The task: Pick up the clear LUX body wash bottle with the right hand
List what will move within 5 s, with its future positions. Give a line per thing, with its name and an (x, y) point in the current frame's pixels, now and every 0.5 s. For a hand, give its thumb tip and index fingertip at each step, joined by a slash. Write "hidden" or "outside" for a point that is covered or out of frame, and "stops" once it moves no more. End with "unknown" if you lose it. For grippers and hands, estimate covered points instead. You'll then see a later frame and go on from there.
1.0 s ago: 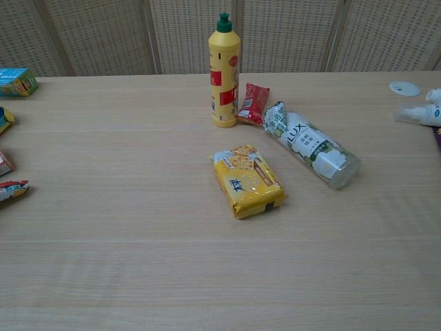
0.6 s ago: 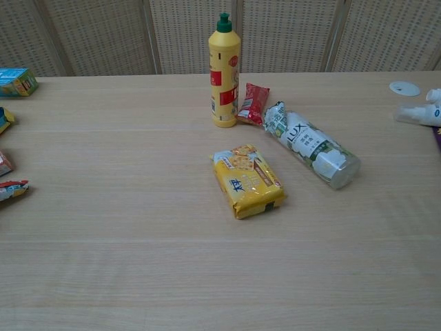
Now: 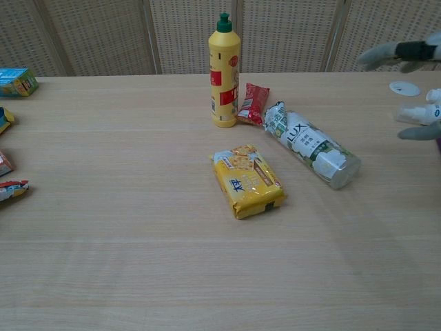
clear LUX body wash bottle: (313, 146) (313, 146) (313, 146) (314, 146) (327, 127) (329, 128) (323, 133) (323, 132) (324, 131) (324, 131) (330, 121)
right robot hand: (398, 135)/(358, 61) (314, 161)/(278, 96) (304, 181)/(267, 121) (308, 199)/(274, 143) (336, 192)/(309, 140) (335, 128)/(317, 70) (298, 130)/(303, 93) (294, 133)/(305, 106) (306, 128)/(311, 100) (323, 146)/(313, 100) (329, 140)/(318, 96)

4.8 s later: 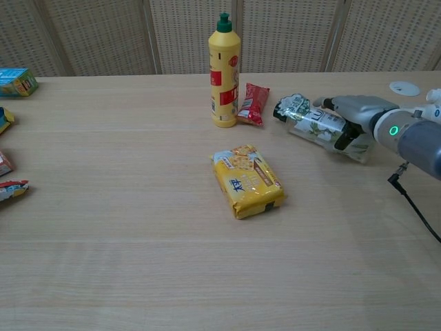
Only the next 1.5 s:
clear LUX body wash bottle: (325, 129) (337, 110) (357, 46) hidden
right robot hand: (325, 148)/(313, 104) (336, 128)/(325, 84) outside outside

